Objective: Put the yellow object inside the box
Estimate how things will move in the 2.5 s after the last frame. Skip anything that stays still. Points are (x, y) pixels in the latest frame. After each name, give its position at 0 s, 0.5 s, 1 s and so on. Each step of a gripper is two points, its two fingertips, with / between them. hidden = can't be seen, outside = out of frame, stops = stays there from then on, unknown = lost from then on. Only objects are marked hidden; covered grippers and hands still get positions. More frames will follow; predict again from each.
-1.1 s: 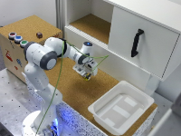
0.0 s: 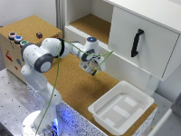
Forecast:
yellow cube: (95, 72) (109, 78) (118, 89) (119, 93) (120, 97) (120, 101)
gripper: (97, 70)/(94, 68) (111, 74)/(109, 72) (119, 86)/(117, 84) (122, 95)/(119, 93) (124, 98)/(121, 96) (128, 94)/(118, 89)

